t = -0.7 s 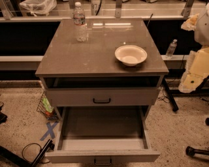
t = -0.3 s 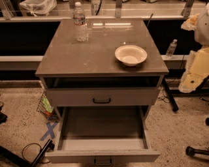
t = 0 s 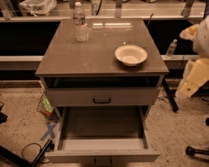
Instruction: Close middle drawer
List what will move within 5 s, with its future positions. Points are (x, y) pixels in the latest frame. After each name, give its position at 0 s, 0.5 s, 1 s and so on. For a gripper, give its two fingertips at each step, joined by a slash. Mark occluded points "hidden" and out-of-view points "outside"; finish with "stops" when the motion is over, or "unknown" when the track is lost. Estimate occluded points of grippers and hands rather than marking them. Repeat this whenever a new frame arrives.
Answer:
robot gripper: (180, 35)/(177, 97) (172, 74)/(168, 107) (167, 96)/(165, 109) (165, 105)/(165, 107) (167, 119)/(166, 122) (169, 139)/(168, 142) (167, 149)/(166, 151) (163, 155)/(163, 157) (157, 160)/(157, 161) (151, 159)/(151, 161) (146, 159)/(145, 160)

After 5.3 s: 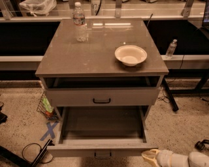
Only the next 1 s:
grey drawer with black handle: (103, 130) (103, 123) (103, 116)
robot gripper: (142, 153)/(142, 155) (136, 144)/(136, 146) (131, 134)/(131, 136)

